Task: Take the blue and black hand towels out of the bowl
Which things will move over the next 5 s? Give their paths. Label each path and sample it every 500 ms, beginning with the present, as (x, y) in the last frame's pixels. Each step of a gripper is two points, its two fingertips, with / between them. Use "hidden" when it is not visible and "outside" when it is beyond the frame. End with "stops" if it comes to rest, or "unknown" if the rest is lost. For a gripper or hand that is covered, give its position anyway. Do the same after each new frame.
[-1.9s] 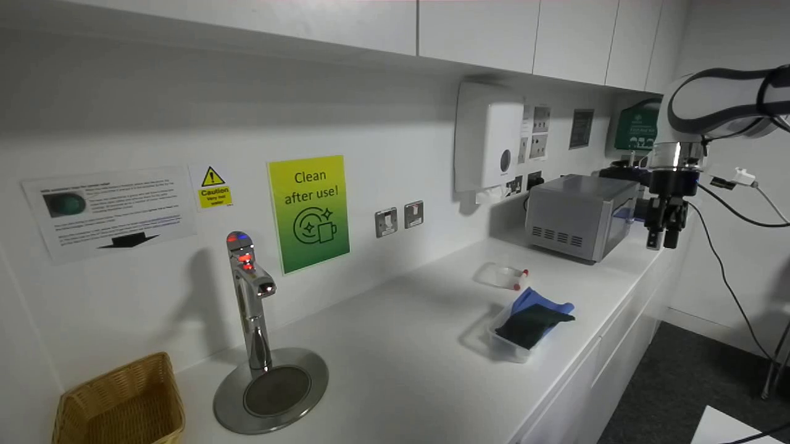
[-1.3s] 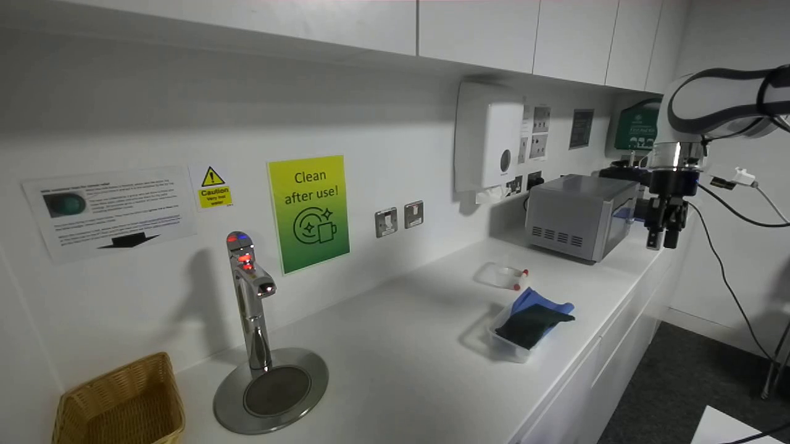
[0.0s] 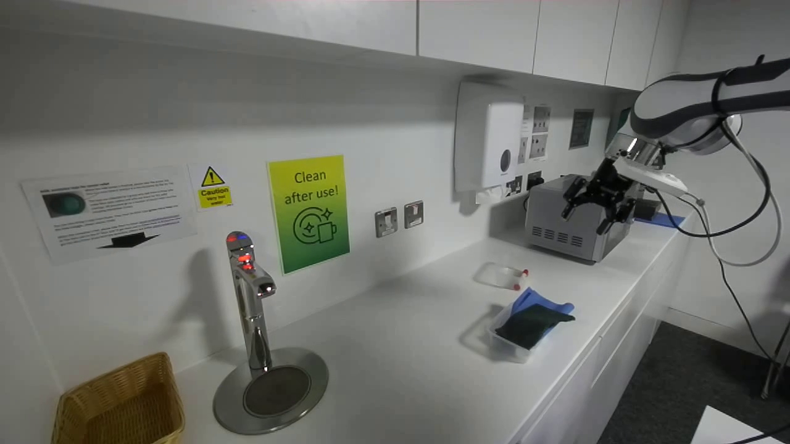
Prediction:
black hand towel: (532, 324) (532, 324) (532, 324) (532, 324) (532, 324) (532, 324) (529, 324) (528, 322) (527, 319) (522, 312) (516, 304)
gripper: (597, 234)/(565, 222) (584, 235)/(551, 221) (581, 238)/(548, 223) (562, 295)/(529, 275) (550, 320)/(517, 296) (548, 326)/(513, 303) (551, 336)/(514, 314) (555, 335)/(518, 313) (548, 313)/(515, 292) (539, 298)/(511, 281) (528, 297)/(517, 291)

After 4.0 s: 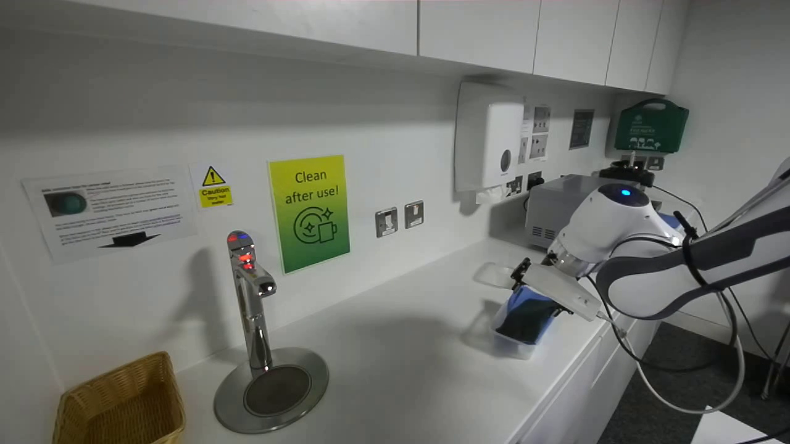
black hand towel: (527, 319) (522, 312) (516, 304) (510, 297) (488, 301) (466, 307) (440, 342) (414, 377) (405, 388) stops
gripper: (548, 313)/(515, 292) (539, 298)/(511, 281) (528, 297)/(517, 291) (514, 278)/(513, 277) (501, 267)/(499, 266) (467, 291)/(466, 290) (428, 341)/(427, 340) (430, 363)/(413, 361) (521, 326)/(484, 328) (581, 311)/(540, 321) (583, 310)/(542, 320)

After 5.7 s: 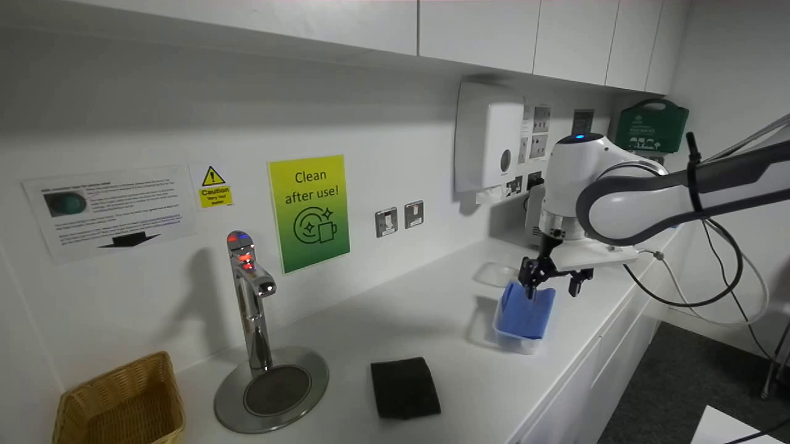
blue hand towel: (525, 311) (525, 311) (525, 311) (525, 311) (525, 311) (522, 311) (519, 308) (520, 302) (514, 285) (504, 280) (493, 280)
gripper: (570, 294)/(532, 299) (571, 289)/(535, 284) (576, 290)/(541, 281) (577, 294)/(543, 285) (571, 298)/(538, 289) (553, 293)/(533, 286) (539, 287)/(538, 287) (534, 273)/(534, 272) (517, 245)/(516, 245) (502, 230)/(502, 229) (493, 233)/(492, 233)

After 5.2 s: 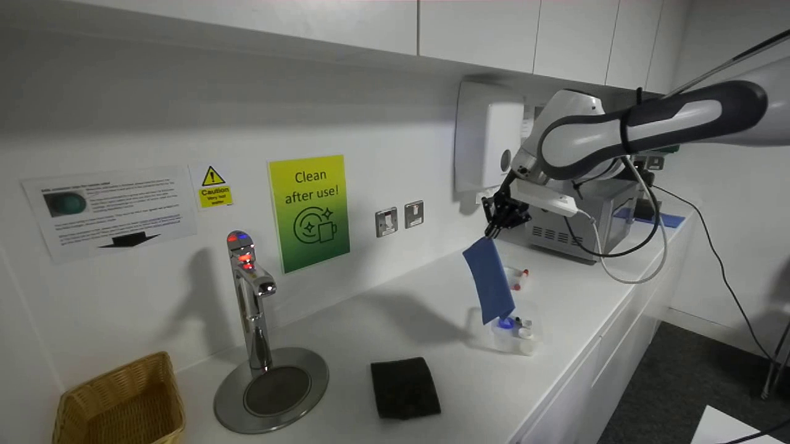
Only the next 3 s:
blue hand towel: (489, 280) (474, 286) (458, 290) (448, 299) (452, 313) (457, 322) (458, 324)
gripper: (488, 238)/(487, 238) (474, 246)/(473, 246) (456, 247)/(456, 247) (447, 256)/(446, 255) (457, 271)/(452, 270) (477, 272)/(452, 269) (522, 270)/(483, 271)

